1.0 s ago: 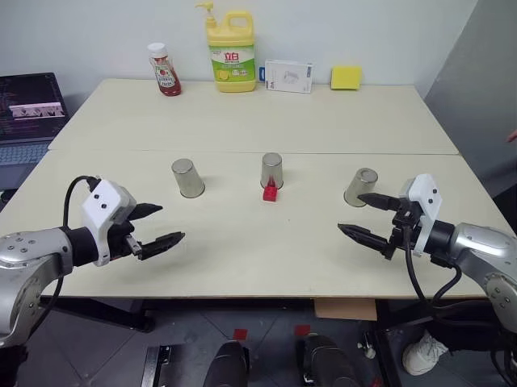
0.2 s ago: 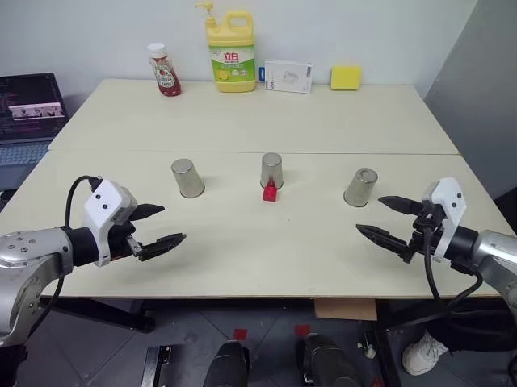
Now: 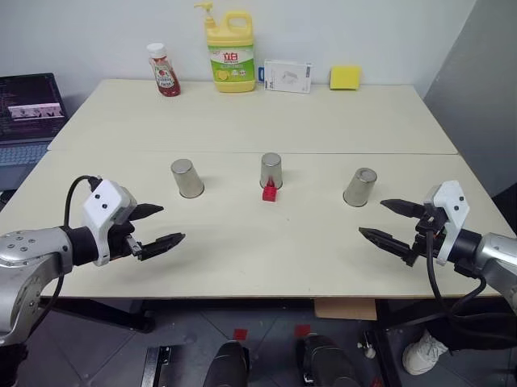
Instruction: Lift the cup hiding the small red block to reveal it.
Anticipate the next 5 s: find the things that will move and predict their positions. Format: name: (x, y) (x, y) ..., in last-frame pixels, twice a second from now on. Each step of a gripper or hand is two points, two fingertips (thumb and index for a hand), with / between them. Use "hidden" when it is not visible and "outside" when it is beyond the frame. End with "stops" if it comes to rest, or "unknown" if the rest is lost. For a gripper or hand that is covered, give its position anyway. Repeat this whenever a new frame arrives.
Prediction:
steel cup: (271, 171) (271, 171) (269, 171) (254, 184) (188, 178) (188, 178) (188, 178) (190, 178) (189, 178) (169, 180) (149, 181)
steel cup: (187, 178) (187, 178) (187, 178) (205, 178) (273, 180) stops
left gripper: (185, 235)/(164, 208) (185, 233)/(163, 206) (183, 235)/(162, 207) (184, 236)/(163, 209) (185, 232)/(165, 206) (190, 210)/(167, 190) (195, 187)/(170, 174) (206, 176)/(180, 169) (206, 171)/(179, 166) (183, 162)/(154, 160) (159, 153)/(130, 154)
right gripper: (359, 228)/(380, 202) (355, 220)/(377, 193) (355, 221)/(376, 193) (354, 225)/(375, 197) (350, 227)/(371, 198) (332, 227)/(350, 194) (314, 227)/(329, 190) (307, 231)/(321, 193) stops
hand on the left: outside outside (275, 180)/(257, 176) (265, 194)/(241, 187) (199, 190)/(174, 175) outside outside outside outside outside outside
hand on the right: outside outside (469, 61)/(457, 85) (221, 168)/(183, 185) (254, 170)/(263, 194) outside outside outside outside outside outside

